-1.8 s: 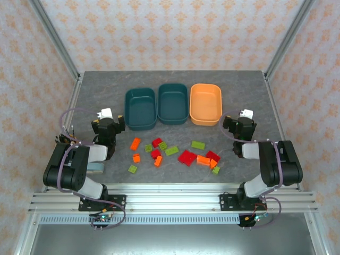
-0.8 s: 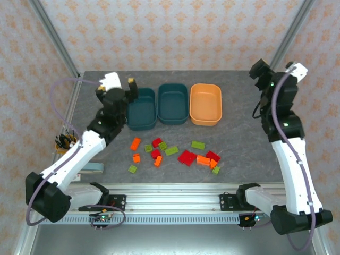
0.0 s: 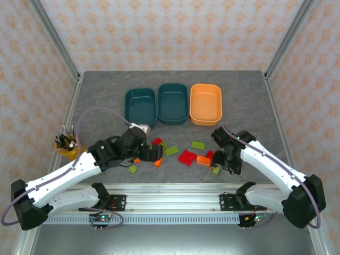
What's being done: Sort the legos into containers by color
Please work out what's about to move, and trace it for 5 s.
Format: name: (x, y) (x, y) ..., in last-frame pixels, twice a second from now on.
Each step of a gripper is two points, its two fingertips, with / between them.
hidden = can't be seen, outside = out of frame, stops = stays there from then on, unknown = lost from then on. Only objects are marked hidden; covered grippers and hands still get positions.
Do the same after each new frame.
small green lego brick: (216, 170) (215, 171) (216, 172) (216, 164) (207, 128) (202, 106) (201, 107) hidden hidden (202, 107) (202, 107)
robot's left gripper: (141, 147)/(160, 149) (143, 155)/(160, 159) (143, 155)/(160, 159) (143, 155)/(160, 158) (149, 129)/(168, 127) (145, 106)/(162, 98) (147, 109)/(164, 102) (134, 117)/(152, 110) (125, 143)/(142, 143) (126, 144)/(139, 145) (131, 144)/(141, 146)
robot's right gripper: (216, 166)/(231, 171) (210, 169)/(221, 172) (213, 171)/(219, 173) (214, 168)/(219, 169) (204, 121)/(208, 123) (200, 104)/(203, 106) (198, 108)/(205, 110) (195, 95)/(204, 98) (168, 145)/(179, 143) (165, 146)/(177, 144) (165, 146)/(177, 144)

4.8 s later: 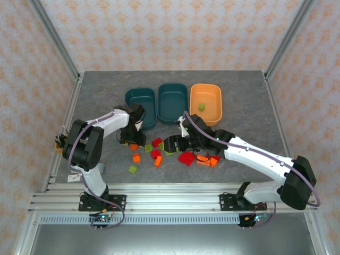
long orange lego brick: (135, 143) (135, 144) (133, 136) (135, 129) (138, 122) (140, 116) (140, 116) (140, 116) (140, 116) (140, 116) hidden
long red lego brick: (214, 156) (214, 156) (214, 156) (214, 156) (214, 156) (214, 156) (214, 156) (214, 156) (215, 157) (216, 157) (206, 138)
robot's left gripper: (129, 144)/(141, 146) (132, 144)/(139, 145) (131, 142)/(138, 143) (134, 112)/(141, 112) (138, 115)/(145, 115) (133, 112)/(147, 110) (128, 113)/(143, 110) (142, 143)/(158, 141) (148, 143)/(164, 142) (149, 142)/(164, 140) (147, 130)/(162, 126)
robot's right gripper: (165, 145)/(177, 144) (165, 146)/(177, 144) (166, 139)/(178, 138) (172, 110)/(188, 113) (174, 112)/(193, 116) (187, 122)/(205, 127) (199, 126)/(215, 135) (211, 140)/(227, 151) (206, 151)/(222, 160) (210, 155)/(221, 161) (200, 135)/(211, 139)

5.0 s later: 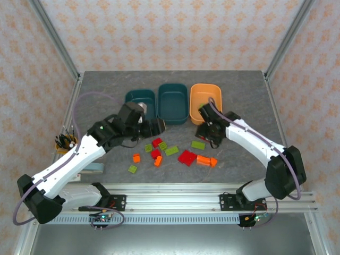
long red lego brick: (206, 138) (172, 109) (172, 106) hidden (173, 109) stops
small orange lego brick: (137, 158) (137, 158) (137, 158) (137, 158) (137, 158) (137, 158) (135, 158) (137, 138) (137, 117) (135, 120) (134, 122)
robot's left gripper: (147, 131)/(162, 127) (135, 107)/(149, 98) (138, 106)/(151, 98) (132, 111)/(146, 102) (125, 150)/(140, 145) (129, 162)/(142, 158) (133, 160)/(139, 159) (135, 134)/(141, 133) (135, 118)/(141, 118) (132, 120)/(137, 120) (130, 121)/(139, 121)
robot's right gripper: (201, 136)/(212, 140) (169, 108)/(180, 110) (167, 105)/(177, 107) (165, 102)/(179, 105) (164, 123)/(179, 122) (176, 148)/(189, 145) (177, 148)/(190, 146) (175, 135)/(190, 133) (174, 110)/(190, 113) (173, 113)/(189, 116) (173, 113)/(189, 117)

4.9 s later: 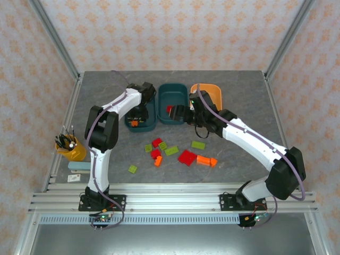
long green lego brick: (198, 145) (198, 145) (198, 145) (198, 145) (198, 145) (199, 134) (201, 123) (202, 115) stops
robot's left gripper: (131, 121)/(139, 121) (128, 115)/(142, 113) (140, 136)/(157, 133) (141, 138)/(157, 134) (141, 138)/(158, 134) (146, 128)/(162, 123) (152, 107)/(168, 101) (153, 107)/(169, 102) (145, 115)/(161, 109) (149, 157)/(161, 157) (153, 162)/(163, 163)
robot's right gripper: (173, 113)/(189, 117) (181, 117)/(197, 121) (188, 139)/(207, 142) (190, 145)/(207, 148) (193, 144)/(204, 146) (193, 123)/(204, 126) (201, 105)/(211, 108) (197, 114)/(209, 117) (197, 105)/(211, 108) (185, 155)/(198, 154) (188, 157)/(201, 156)

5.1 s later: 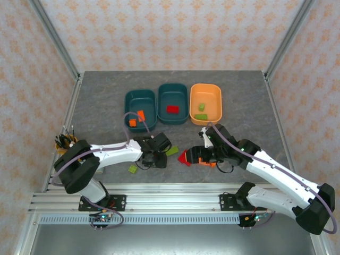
long red lego brick: (190, 159) (190, 159) (190, 159) (190, 159) (190, 159) (190, 159) hidden hidden hidden (196, 150) (196, 150)
long orange lego brick: (203, 160) (203, 160) (203, 160) (203, 160) (203, 160) (203, 160) (203, 160) (206, 158) (208, 155) stops
robot's left gripper: (154, 163)/(163, 164) (160, 158)/(164, 159) (142, 118)/(146, 117) (145, 122)/(150, 121) (142, 123)/(152, 121) (141, 118)/(154, 116) (138, 148)/(151, 146) (139, 148)/(152, 146) (139, 148)/(152, 145) (142, 146)/(155, 143) (143, 144)/(156, 142)
robot's right gripper: (188, 157)/(201, 156) (188, 150)/(202, 149) (171, 117)/(186, 120) (164, 108)/(180, 113) (167, 111)/(182, 117) (181, 150)/(194, 153) (184, 164)/(193, 168) (189, 158)/(197, 162) (191, 152)/(201, 157) (190, 145)/(199, 153) (193, 147)/(200, 155)

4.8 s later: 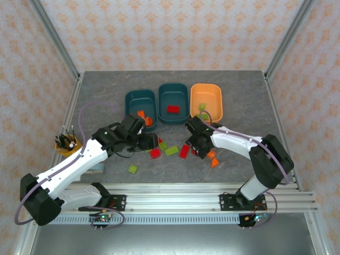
long red lego brick: (196, 150) (196, 150) hidden hidden (171, 114) (170, 117) stops
robot's left gripper: (143, 145)/(156, 142) (144, 144)/(157, 141) (146, 130)/(162, 126) (138, 111)/(153, 103) (139, 112)/(153, 105) (139, 115)/(154, 107) (134, 125)/(148, 118) (131, 152)/(146, 147) (135, 158)/(148, 151) (150, 156)/(163, 150) (150, 157)/(160, 154)
robot's right gripper: (191, 145)/(199, 153) (195, 149)/(201, 155) (188, 136)/(193, 140) (168, 115)/(174, 115) (167, 113)/(172, 111) (166, 119)/(175, 115) (172, 108)/(182, 107) (185, 134)/(199, 134) (182, 149)/(196, 148) stops

